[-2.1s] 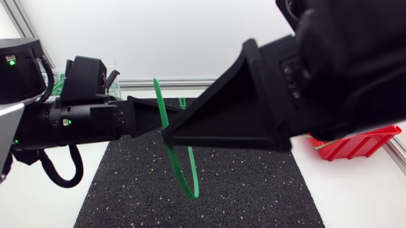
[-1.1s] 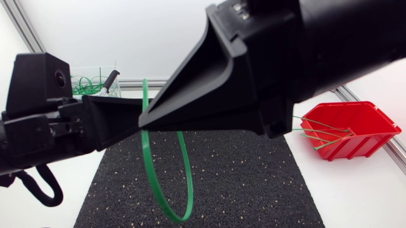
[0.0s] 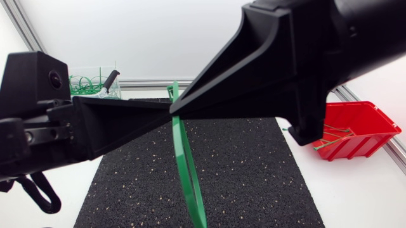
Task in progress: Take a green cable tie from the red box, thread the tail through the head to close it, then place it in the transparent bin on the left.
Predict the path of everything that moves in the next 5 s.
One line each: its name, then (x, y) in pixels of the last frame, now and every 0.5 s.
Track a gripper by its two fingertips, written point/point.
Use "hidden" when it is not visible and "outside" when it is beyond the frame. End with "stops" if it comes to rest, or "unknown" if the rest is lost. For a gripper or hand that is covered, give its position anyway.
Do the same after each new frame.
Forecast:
green cable tie: (187, 158) (188, 158) (190, 153) (191, 154) (195, 156) (197, 150) (196, 150) (196, 150) stops
robot's left gripper: (181, 112)/(181, 112) (184, 110)/(184, 110) (185, 108)/(185, 108) (187, 108)/(187, 108) (196, 116)/(196, 116) (192, 112)/(192, 112) (190, 121)/(190, 121) (186, 122)/(186, 122) (184, 118)/(184, 118) (184, 116)/(184, 116) (186, 124)/(186, 124)
robot's right gripper: (165, 114)/(165, 114) (163, 119)/(163, 119) (167, 113)/(167, 113) (169, 114)/(169, 114) (171, 103)/(171, 103) (178, 102)/(178, 102) (177, 104)/(177, 104) (175, 107)/(175, 107) (177, 100)/(185, 115) (189, 88)/(198, 107) (182, 85)/(191, 102)

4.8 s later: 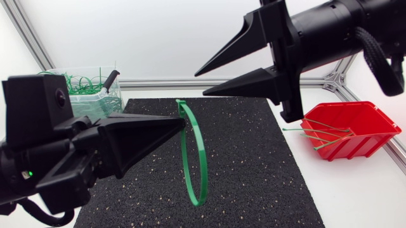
green cable tie: (193, 151) (193, 152) (194, 153) (193, 152) (194, 151) (193, 149) (175, 143) (133, 115) (59, 47) (68, 66) (68, 73)
robot's left gripper: (186, 124)/(186, 124) (186, 125)/(186, 125) (186, 126)/(186, 126) (186, 126)/(186, 126) (188, 131)/(188, 131) (189, 138)/(190, 138) (182, 139)/(182, 139) (123, 104)/(123, 104) (43, 39)/(43, 39) (47, 45)/(56, 45) (28, 43)/(63, 45)
robot's right gripper: (190, 76)/(198, 96) (173, 87)/(182, 103) (165, 94)/(172, 107) (169, 104)/(170, 105) (169, 107)/(169, 107) (169, 118)/(169, 118) (171, 121)/(202, 137) (228, 113)/(260, 112) (253, 98)/(288, 94) (262, 102)/(298, 97) (284, 80)/(324, 76)

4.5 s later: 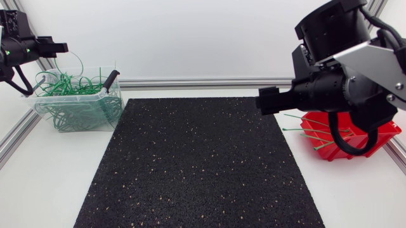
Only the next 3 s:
green cable tie: (68, 66) (68, 73) (68, 79) (69, 86) stops
robot's left gripper: (47, 45)/(56, 45) (28, 43)/(63, 45) (20, 64)/(59, 65) (15, 92)/(57, 93) (26, 116)/(67, 117) (44, 139)/(81, 140) unknown
robot's right gripper: (262, 102)/(298, 97) (284, 80)/(324, 76) (323, 78)/(365, 78) (340, 95)/(382, 98) (333, 116)/(374, 118) (322, 133)/(359, 132) unknown

